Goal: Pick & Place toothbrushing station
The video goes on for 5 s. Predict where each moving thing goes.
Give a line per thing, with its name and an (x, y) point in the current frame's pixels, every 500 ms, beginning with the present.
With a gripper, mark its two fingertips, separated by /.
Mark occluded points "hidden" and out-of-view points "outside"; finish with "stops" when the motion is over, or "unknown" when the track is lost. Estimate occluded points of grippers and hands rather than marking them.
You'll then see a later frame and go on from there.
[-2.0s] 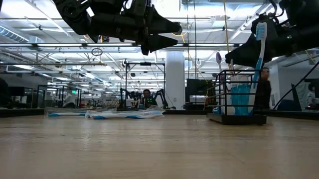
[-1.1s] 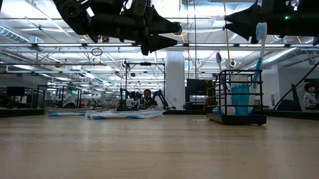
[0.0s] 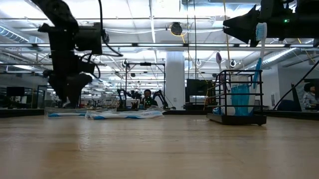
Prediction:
wrapped blue and white toothbrush: (71, 113) (71, 113) (71, 113) (90, 98) (140, 38) (173, 20) (184, 21) (185, 23) (186, 23) (208, 10) (236, 12)
robot's left gripper: (64, 101)/(74, 105) (61, 116)/(71, 118) (59, 118)/(61, 119) (75, 107)/(75, 107) (134, 49)/(134, 49) (171, 29)/(171, 29) (182, 37)/(182, 37) (182, 39)/(182, 39) (182, 39)/(182, 38) (174, 41)/(176, 28) (170, 44)/(173, 29)
robot's right gripper: (223, 23)/(224, 30) (223, 24)/(224, 30) (223, 24)/(223, 31) (223, 25)/(223, 31) (223, 25)/(223, 31) (220, 12)/(218, 22) (195, 4)/(194, 15) outside/(190, 6) (190, 3)/(190, 3) outside outside

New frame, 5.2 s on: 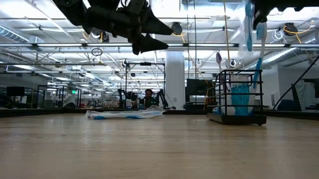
wrapped blue and white toothbrush: (248, 17) (245, 27) (244, 37) (246, 47) (249, 65) (252, 69) (254, 67) (254, 67) (253, 66) (253, 67) (253, 68)
robot's right gripper: outside (234, 12)/(233, 13) (235, 15)/(234, 16) (237, 20)/(236, 21) (243, 43)/(243, 43) (247, 45)/(246, 47) (250, 41)/(244, 47) (255, 33)/(243, 45) (250, 45)/(241, 55) (251, 50)/(241, 62) (255, 46)/(240, 61)

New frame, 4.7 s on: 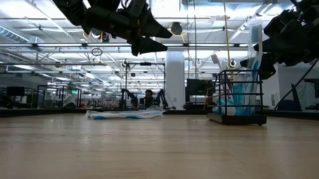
wrapped blue and white toothbrush: (119, 113) (119, 113) (119, 113) (119, 113) (118, 113) (118, 113) (117, 113) (117, 113) (115, 112) (119, 102) (150, 63)
robot's left gripper: (168, 48)/(172, 37) (168, 48)/(172, 37) (168, 48)/(172, 37) (140, 76)/(147, 70) (120, 101)/(129, 104) (110, 113)/(119, 118) (102, 118)/(111, 122) (102, 121)/(108, 123) (104, 121)/(104, 121) (113, 101)/(113, 101) (156, 54)/(157, 54)
robot's right gripper: (252, 49)/(241, 62) (259, 42)/(243, 59) (265, 49)/(249, 63) (269, 20)/(252, 37) outside outside/(253, 2) outside/(253, 2) stops

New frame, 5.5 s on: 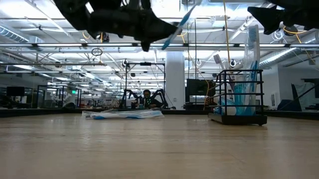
wrapped blue and white toothbrush: (181, 24) (186, 20) (188, 19) (188, 18) (188, 20) (190, 24) (191, 27) (191, 29) (190, 31) (192, 18) (199, 12)
robot's left gripper: (177, 31)/(177, 31) (186, 26)/(186, 25) (186, 27)/(186, 27) (186, 29)/(186, 28) (186, 22)/(186, 22) (186, 25)/(186, 23) (182, 23)/(182, 9) (196, 15)/(198, 1) (196, 12)/(196, 12) outside outside
robot's right gripper: outside/(248, 9) outside/(237, 11) outside/(213, 7) (191, 7)/(191, 19) (188, 9)/(188, 14) (188, 10)/(188, 10) (189, 25)/(189, 25) (188, 28)/(188, 28) (188, 28)/(188, 28) (197, 15)/(196, 20) outside

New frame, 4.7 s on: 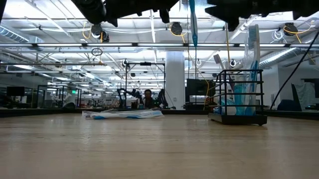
wrapped blue and white toothbrush: (192, 10) (204, 14) (216, 37) (221, 52) (222, 64) (223, 72) (224, 75) (224, 73) (223, 66) (221, 59) (222, 63)
robot's left gripper: outside outside (215, 7)/(215, 7) (219, 24)/(219, 23) (221, 38)/(222, 38) (222, 46)/(222, 46) (222, 56)/(222, 50) (220, 48)/(221, 35) (213, 32)/(212, 17) (203, 11)/outside (205, 20)/(206, 4)
robot's right gripper: (207, 4)/(205, 12) outside outside stops

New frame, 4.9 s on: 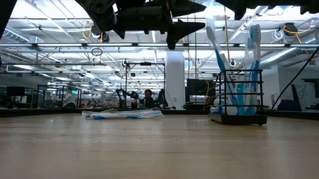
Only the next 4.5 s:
wrapped blue and white toothbrush: (221, 64) (224, 61) (224, 73) (224, 77) stops
wrapped grey and white toothbrush: (120, 114) (120, 114) (120, 114) (120, 114) (120, 114) (120, 114) (117, 114) (111, 114) (105, 114) (103, 112)
robot's left gripper: (204, 23)/(205, 7) (207, 18)/(209, 2) (207, 42)/(212, 29) (210, 54)/(216, 43) (197, 67)/(201, 57) (173, 85)/(177, 80) (118, 106)/(122, 111) (100, 118)/(103, 123) (85, 121)/(86, 124) (95, 119)/(95, 119)

